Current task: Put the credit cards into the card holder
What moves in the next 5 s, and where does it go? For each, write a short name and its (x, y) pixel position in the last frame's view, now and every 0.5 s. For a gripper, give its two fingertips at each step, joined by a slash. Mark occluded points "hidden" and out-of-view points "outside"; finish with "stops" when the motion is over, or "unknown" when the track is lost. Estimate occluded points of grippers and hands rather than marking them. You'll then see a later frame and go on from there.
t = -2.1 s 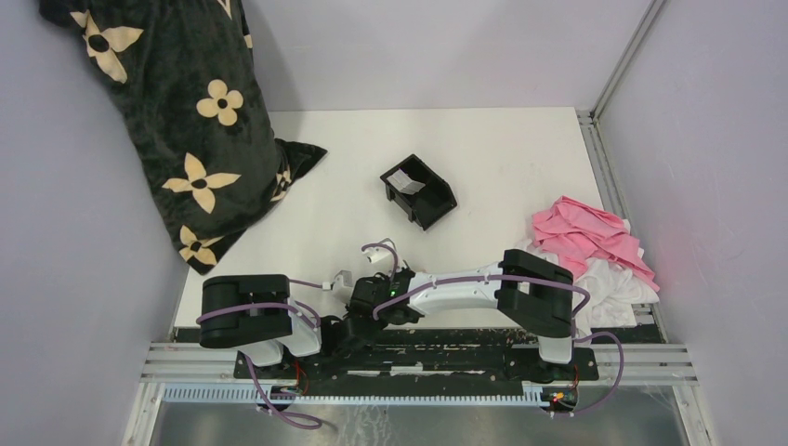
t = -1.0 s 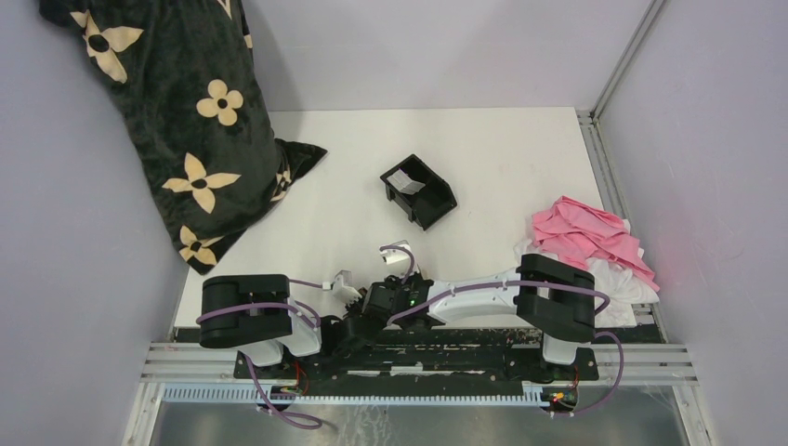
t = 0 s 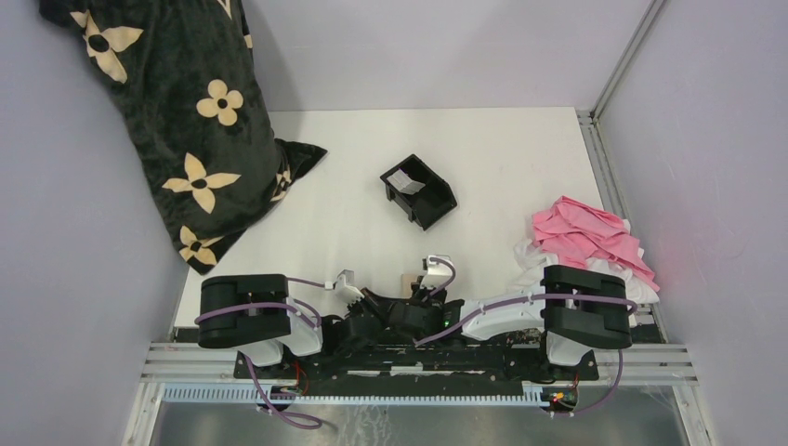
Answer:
robot's right gripper: (418, 293)/(418, 293) (419, 294)/(419, 294) (423, 295)/(423, 295) (423, 299)/(423, 299) (435, 302)/(437, 302) (443, 300)/(449, 299) (464, 300)/(468, 300) (452, 291)/(456, 291) (423, 279)/(437, 275) (407, 277)/(420, 272) (409, 278)/(421, 273)

